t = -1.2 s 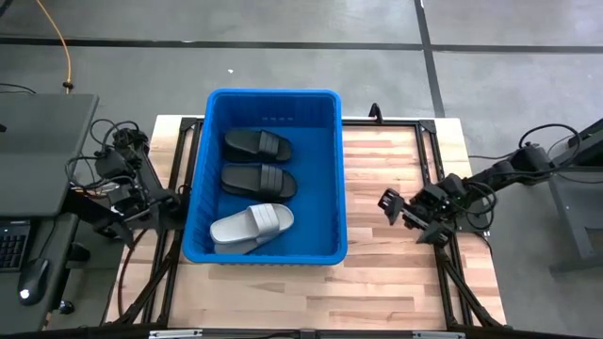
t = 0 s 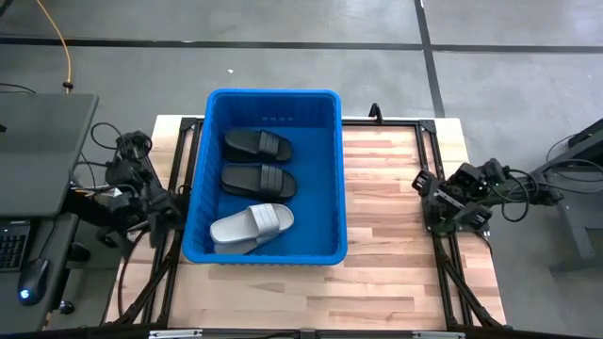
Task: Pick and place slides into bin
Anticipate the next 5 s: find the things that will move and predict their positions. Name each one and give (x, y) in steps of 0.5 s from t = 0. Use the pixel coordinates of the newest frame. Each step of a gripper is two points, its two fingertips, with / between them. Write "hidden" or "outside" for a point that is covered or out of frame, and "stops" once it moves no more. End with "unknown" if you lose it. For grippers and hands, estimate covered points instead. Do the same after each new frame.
robot's left gripper: (153, 249)/(127, 261) (193, 240)/(171, 257) (194, 243)/(173, 260) (191, 244)/(170, 261) (194, 246)/(173, 263) (199, 250)/(179, 267) stops
robot's right gripper: (451, 221)/(426, 205) (447, 222)/(422, 207) (442, 234)/(419, 217) (446, 250)/(422, 237) (431, 257)/(409, 245) (424, 259)/(404, 247) (418, 256)/(398, 243) (408, 240)/(392, 222) (399, 241)/(384, 224) stops

